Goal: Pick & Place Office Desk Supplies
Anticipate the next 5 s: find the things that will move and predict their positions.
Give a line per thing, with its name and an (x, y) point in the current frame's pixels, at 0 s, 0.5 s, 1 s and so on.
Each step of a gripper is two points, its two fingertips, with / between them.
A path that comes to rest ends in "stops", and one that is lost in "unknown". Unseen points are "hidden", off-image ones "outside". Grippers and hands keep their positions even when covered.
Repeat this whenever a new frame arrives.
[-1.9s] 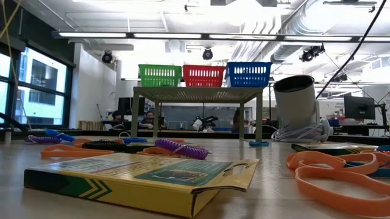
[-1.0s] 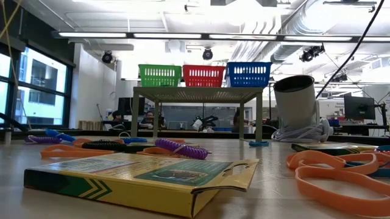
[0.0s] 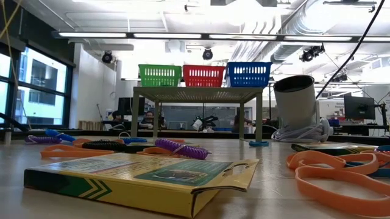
yellow crayon box: hidden hidden hidden hidden (201, 40) (198, 54) (196, 62) (199, 71) (202, 80) stops
robot's left gripper: outside outside (142, 48)/(138, 19) (131, 61)/(123, 37) (132, 50)/(123, 23) (130, 45)/(117, 13) (134, 40)/(120, 4) (134, 40)/(120, 4) (131, 41)/(119, 5) (115, 41)/(104, 4) (107, 35)/outside
robot's right gripper: outside outside outside (229, 21)/(229, 21) (206, 48)/(207, 48) (205, 60)/(206, 61) (202, 58)/(204, 60) (196, 59)/(204, 66) (205, 6)/(211, 17) outside outside

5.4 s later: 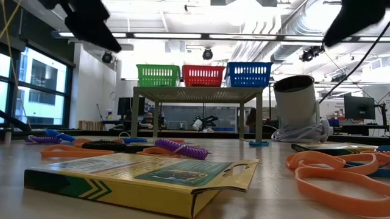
orange rubber band: hidden hidden hidden hidden hidden hidden hidden (305, 109) hidden hidden (247, 19)
robot's left gripper: (124, 34)/outside (137, 29)/outside (142, 52)/(119, 2) (141, 50)/outside (142, 50)/outside (145, 60)/(126, 14) (149, 65)/(129, 16) (153, 61)/(134, 10) (175, 32)/outside (216, 19)/outside (237, 28)/outside
robot's right gripper: (323, 47)/(325, 50) (346, 103)/(348, 101) (318, 116)/(319, 115) (317, 135)/(320, 134) (316, 145)/(319, 144) (319, 152)/(321, 150) (317, 149)/(317, 149) (293, 106)/(293, 106) outside outside outside

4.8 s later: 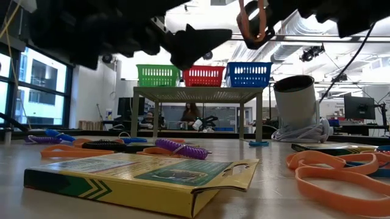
orange rubber band: (253, 11) (239, 31) (228, 46) (217, 45) (205, 38) (205, 39) (206, 41) (207, 42) (207, 39) (201, 28) (172, 35)
robot's left gripper: (235, 17)/outside (235, 12)/outside (234, 14)/outside outside outside outside outside outside outside outside outside
robot's right gripper: outside outside (217, 23)/(217, 23) (217, 22)/(217, 22) (218, 28)/(218, 28) (219, 28)/(219, 28) (221, 32)/(221, 33) (224, 34)/(224, 34) (228, 38)/(227, 38) stops

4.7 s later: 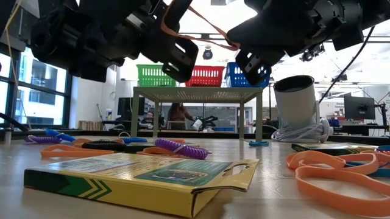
orange rubber band: (199, 27) (155, 40) (168, 47) (149, 35) (159, 19) (158, 34) (158, 50) (158, 66) (158, 77) (158, 81) (158, 82)
robot's left gripper: outside outside outside outside (172, 13)/(172, 13) (171, 12)/(171, 12) (165, 48)/(165, 48) (168, 68)/(168, 68) (167, 68)/(171, 66) (163, 49)/(168, 45) (122, 25)/(123, 19)
robot's right gripper: (228, 39)/(228, 39) (234, 33)/(232, 36) outside/(245, 35) outside/(248, 34) outside/(255, 37) outside/(251, 16) (262, 4)/(235, 42) outside/(239, 16) outside/(237, 14) outside/(238, 13) outside/(238, 8)

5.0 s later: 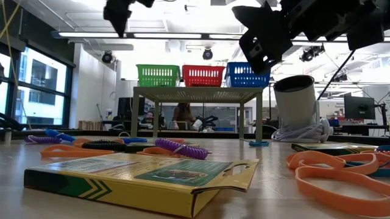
robot's left gripper: (122, 25)/(123, 19) (94, 68)/(89, 66) (83, 96)/(83, 95) (82, 99)/(83, 98) (45, 80)/(46, 79) (53, 101)/(61, 100) (69, 111)/(77, 110) (63, 122)/(71, 121) (65, 123)/(73, 121) (54, 130)/(63, 130) (46, 138)/(47, 139)
robot's right gripper: outside/(238, 8) outside outside/(250, 7) outside/(244, 6) outside/(249, 2) outside/(247, 3) outside/(245, 7) outside/(245, 13) outside/(241, 19) outside/(243, 18) outside/(244, 17)

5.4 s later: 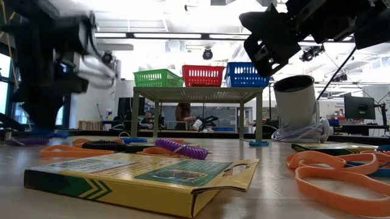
blue coil keychain: (48, 133) (100, 73) (151, 25) (179, 27) (190, 29) (196, 33) (196, 34) (196, 35) (197, 36) (201, 37) (203, 36)
robot's left gripper: (56, 121)/(57, 121) (129, 23)/(129, 23) (163, 11)/(163, 11) (198, 5)/(198, 5) (201, 8)/(201, 8) (207, 11)/(207, 11) (207, 13)/(207, 13) (207, 16)/(207, 16) (205, 16)/(208, 17) (206, 14)/(212, 17) outside
robot's right gripper: outside/(243, 18) outside/(237, 20) outside/(205, 18) outside/(209, 15) (200, 19)/(204, 37) (199, 25)/(202, 39) (196, 26)/(198, 38) (196, 37)/(196, 37) (200, 40)/(200, 41) (203, 44)/(203, 44) (204, 46)/(204, 46)

